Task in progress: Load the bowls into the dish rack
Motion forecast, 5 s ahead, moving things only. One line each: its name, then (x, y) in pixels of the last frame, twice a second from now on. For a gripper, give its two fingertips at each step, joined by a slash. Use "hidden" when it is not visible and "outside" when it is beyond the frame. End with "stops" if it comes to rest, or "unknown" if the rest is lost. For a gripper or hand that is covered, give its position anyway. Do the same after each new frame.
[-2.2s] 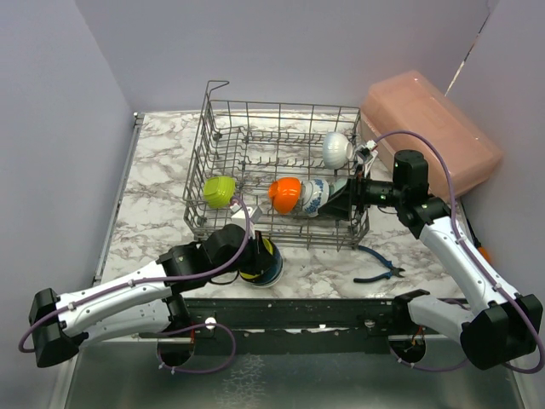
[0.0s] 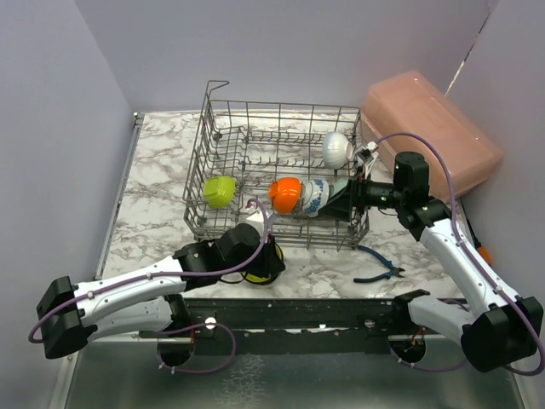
round yellow-green bowl: (262, 261) (266, 256) (276, 235) (290, 189) (277, 162) (269, 150) (268, 148) (268, 147) (271, 145) (283, 141) (297, 141)
robot's left gripper: (282, 266)/(285, 267) (280, 259)/(280, 259) (279, 243)/(279, 243) (305, 190)/(305, 190) (287, 140)/(287, 140) (273, 143)/(273, 143) (275, 142)/(275, 142) (274, 140)/(274, 140) (266, 140)/(277, 135) (243, 133)/(259, 128) (199, 114)/(229, 113)
robot's right gripper: (320, 210)/(328, 200) (320, 211)/(328, 201) (321, 211)/(329, 200) (324, 204)/(335, 191) (322, 189)/(337, 181) (288, 180)/(309, 168) (263, 161)/(286, 149) (262, 159)/(276, 150) (266, 159)/(281, 150) (276, 151)/(293, 145) (291, 151)/(306, 148)

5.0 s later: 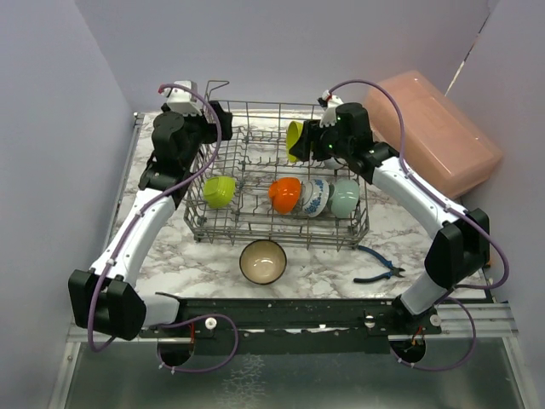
round yellow-green bowl: (297, 141) (304, 144) (308, 144) (313, 143) (317, 142) (315, 143) (313, 145) (315, 146) stops
robot's left gripper: (198, 114)/(228, 113) (193, 139)/(205, 139) (201, 140)/(201, 140) (205, 143)/(205, 143) (208, 145)/(219, 144) (201, 147)/(226, 147) stops
robot's right gripper: (291, 151)/(306, 148) (295, 154)/(311, 150) (306, 151)/(323, 148) (309, 142)/(328, 138) (309, 146)/(327, 142) (305, 148)/(322, 144) (304, 151)/(321, 146) (305, 151)/(322, 146) (312, 153)/(328, 147) stops

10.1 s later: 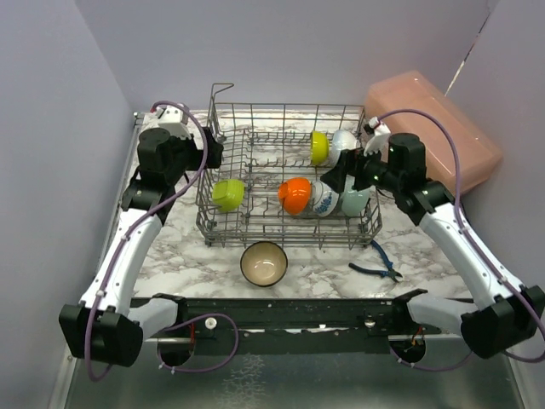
dark blue bowl with tan interior: (264, 264) (264, 264) (264, 264) (264, 264) (264, 264) (264, 264) (264, 264) (268, 256) (279, 236) (288, 205) (287, 178)
robot's left gripper: (192, 145)/(222, 145) (201, 173)/(227, 180) (232, 205)/(250, 218) (279, 254)/(291, 273) (273, 282)/(290, 301) (271, 275)/(281, 286) (277, 281)/(278, 282) (279, 277)/(280, 277) (287, 264)/(287, 264) (309, 233)/(309, 234) (301, 180)/(301, 180)
robot's right gripper: (322, 177)/(346, 170) (321, 214)/(337, 206) (320, 225)/(334, 217) (318, 222)/(333, 216) (319, 219)/(335, 214) (320, 218)/(336, 213) (321, 218)/(337, 213) (322, 218)/(339, 213) (325, 214)/(342, 208) (327, 212)/(345, 206) (328, 211)/(346, 205)

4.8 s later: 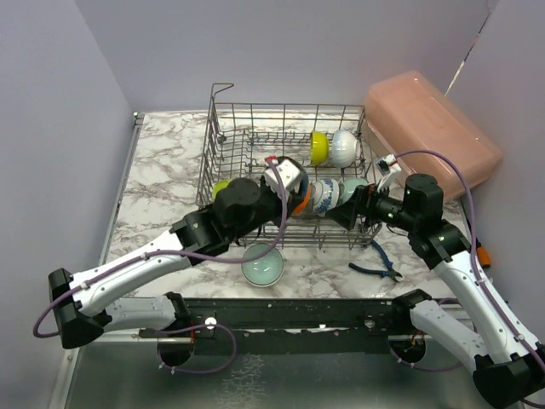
dark blue bowl with tan interior: (289, 181) (284, 175) (285, 170) (290, 170) (293, 175) (296, 179) (298, 183) (295, 180) (295, 179) (300, 178) (305, 176)
robot's left gripper: (304, 199)/(304, 199) (296, 178)/(296, 178) (294, 183)/(294, 183) (297, 187)/(297, 187) (302, 192)/(302, 192) (304, 199)/(305, 199) (304, 201)/(304, 201) (302, 199)/(302, 199) (300, 198)/(302, 202) (303, 183)/(314, 215) (255, 144)/(280, 162)
robot's right gripper: (328, 211)/(346, 205) (326, 205)/(345, 200) (320, 190)/(337, 183) (311, 183)/(324, 178) (296, 171)/(310, 171) (292, 173)/(311, 173) (293, 182)/(313, 183) (287, 184)/(304, 187) (286, 186)/(299, 189) (295, 180)/(309, 184) (303, 179)/(319, 182)

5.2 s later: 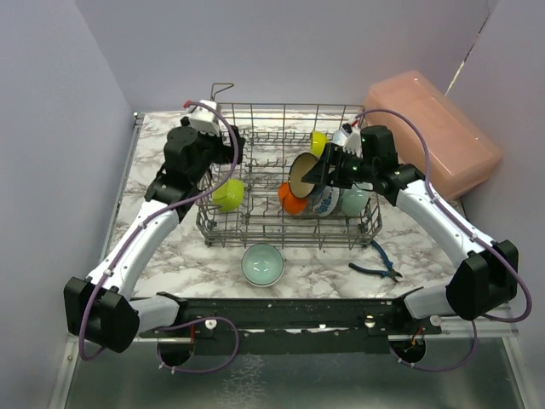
round yellow-green bowl: (319, 147) (319, 147) (319, 147) (323, 152) (331, 164) (332, 166) (331, 163) (322, 160) (315, 157) stops
dark blue bowl with tan interior: (307, 176) (310, 176) (312, 174) (313, 168) (316, 162) (315, 154) (317, 144) (322, 141) (322, 141) (305, 142) (300, 147)
wire dish rack: (289, 176) (289, 176) (288, 176) (290, 178) (294, 185) (295, 187) (295, 185) (290, 185) stops
pale green bowl: (262, 265) (262, 265) (262, 265) (261, 266) (257, 269) (256, 270) (256, 270) (259, 274) stops
robot's left gripper: (216, 132)/(245, 139) (199, 148)/(226, 152) (207, 153)/(221, 155) (212, 153)/(226, 155) (220, 153)/(233, 155) (218, 152)/(230, 152) (212, 152)/(213, 152) (207, 156)/(208, 156) (191, 163)/(204, 159) (180, 141)/(210, 134) (175, 143)/(203, 136)
robot's right gripper: (303, 179)/(319, 182) (306, 179)/(322, 180) (308, 178)/(325, 178) (310, 173)/(328, 173) (312, 167)/(331, 167) (310, 160)/(330, 160) (308, 144)/(329, 143) (317, 145)/(339, 144) (313, 146)/(335, 143) (296, 147)/(318, 143) (287, 150)/(310, 144)

